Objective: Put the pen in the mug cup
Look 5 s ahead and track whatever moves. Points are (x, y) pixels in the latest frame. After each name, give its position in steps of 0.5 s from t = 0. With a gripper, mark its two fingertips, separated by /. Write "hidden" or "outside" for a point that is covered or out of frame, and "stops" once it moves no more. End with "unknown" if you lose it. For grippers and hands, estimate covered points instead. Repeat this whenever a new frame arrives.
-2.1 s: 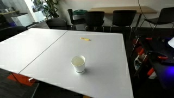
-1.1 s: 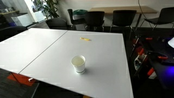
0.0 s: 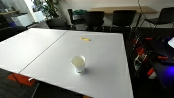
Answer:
gripper: outside (96, 3)/(90, 4) (97, 10)/(91, 12) (96, 11)/(91, 13) (90, 17)/(85, 20) (87, 24)/(82, 27) (87, 28)/(82, 31) (86, 32)/(82, 35) (86, 34)/(82, 37) (86, 35)/(82, 38) (86, 36)/(81, 39)

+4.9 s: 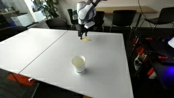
yellow pen: (86, 39) (85, 39) (85, 39) (84, 39) (83, 37) (82, 33) (83, 30) (81, 30) (81, 29) stops
gripper: (86, 36)/(82, 39) (85, 37)/(82, 40) (83, 38)/(83, 39) (83, 38)/(83, 39) (81, 36)/(80, 36) (81, 33)/(80, 33) (81, 29)/(80, 30) (80, 29)/(79, 30) (79, 29)/(79, 29) (78, 27)/(77, 28) (77, 29)/(77, 29)

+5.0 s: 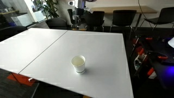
yellow pen: (79, 29) (79, 30) (71, 31) (67, 31) (69, 36) (67, 39) (69, 42) (75, 46) (78, 49) (77, 51) (75, 56)
gripper: (77, 29)/(77, 29) (77, 29)/(77, 30) (69, 30)/(70, 31) (65, 30)/(66, 30) (68, 36)/(70, 37) (66, 38)/(67, 38) (67, 41)/(69, 41) (73, 45)/(75, 45) (77, 48)/(79, 48) (74, 51)/(76, 50) (73, 58)/(75, 58)

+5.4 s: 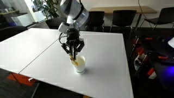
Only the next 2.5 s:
yellow pen: (74, 61) (75, 64) (79, 68) stops
gripper: (72, 60)/(74, 60) (70, 59)/(74, 59) (64, 56)/(77, 56) (57, 47)/(72, 48) (54, 32)/(65, 36) (61, 18)/(68, 23)

